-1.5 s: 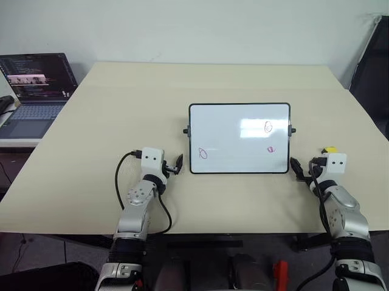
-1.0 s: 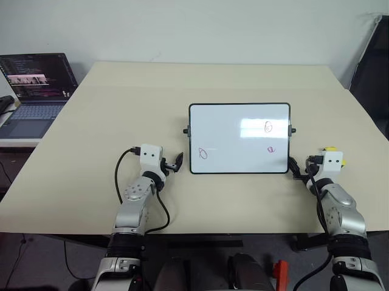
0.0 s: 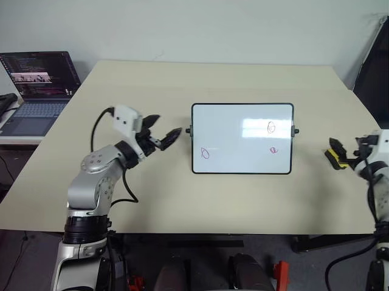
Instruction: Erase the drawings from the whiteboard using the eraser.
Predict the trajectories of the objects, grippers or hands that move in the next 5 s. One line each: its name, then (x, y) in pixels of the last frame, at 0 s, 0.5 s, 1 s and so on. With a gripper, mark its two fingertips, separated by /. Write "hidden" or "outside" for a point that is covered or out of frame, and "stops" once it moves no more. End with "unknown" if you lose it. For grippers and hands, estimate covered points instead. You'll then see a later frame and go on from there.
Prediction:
yellow and black eraser: (336, 158) (335, 157) (333, 156) (300, 149) (260, 140) (219, 132) (207, 166) (206, 137) (207, 161) (282, 129) (304, 133)
left gripper: (181, 129)/(160, 116) (199, 138)/(180, 123) (218, 147)/(199, 131) (206, 155)/(189, 138) (192, 164)/(176, 147) (178, 174)/(162, 155) (178, 163)/(162, 143) (176, 158)/(160, 134) (176, 158)/(160, 134) (181, 155)/(166, 132) (182, 153)/(168, 129)
right gripper: (330, 138)/(356, 138) (329, 147)/(348, 146) (329, 156)/(340, 153) (297, 150)/(305, 146) (255, 143)/(263, 136) (214, 135)/(221, 126) (204, 170)/(208, 161) (204, 141)/(210, 132) (204, 165)/(209, 156) (275, 131)/(289, 124) (298, 136)/(311, 129)

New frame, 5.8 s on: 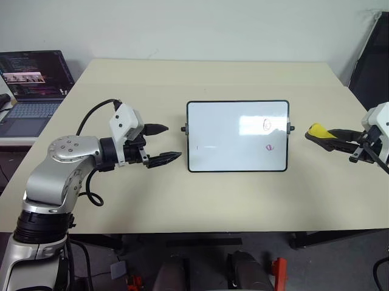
yellow and black eraser: (320, 135) (295, 123) (278, 114) (274, 120) (263, 130) (271, 136) (301, 141) (331, 147) (314, 142) (294, 138) (276, 141)
left gripper: (182, 153)/(169, 129) (185, 153)/(172, 129) (187, 153)/(174, 129) (187, 153)/(174, 129) (188, 153)/(175, 129) (188, 154)/(176, 130) (188, 157)/(176, 133) (188, 160)/(177, 136) (189, 159)/(178, 134) stops
right gripper: (314, 139)/(328, 131) (290, 126)/(302, 120) (273, 117)/(284, 111) (269, 123)/(280, 117) (259, 133)/(269, 127) (268, 139)/(278, 132) (298, 145)/(308, 137) (328, 151)/(338, 142) (310, 146)/(321, 138) (290, 142)/(301, 135) (272, 144)/(282, 138)

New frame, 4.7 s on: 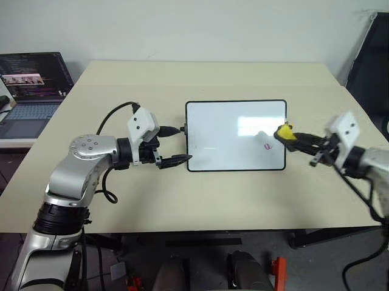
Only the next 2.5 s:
yellow and black eraser: (286, 136) (270, 144) (271, 141) (311, 137) (336, 163) (332, 162)
left gripper: (192, 156)/(181, 131) (192, 158)/(181, 134) (192, 159)/(181, 135) (203, 164)/(193, 138) (212, 160)/(201, 135) (194, 133)/(176, 112)
right gripper: (281, 140)/(293, 133) (266, 147)/(275, 140) (267, 145)/(276, 138) (307, 141)/(318, 135) (327, 157)/(341, 152) (310, 136)/(332, 129)

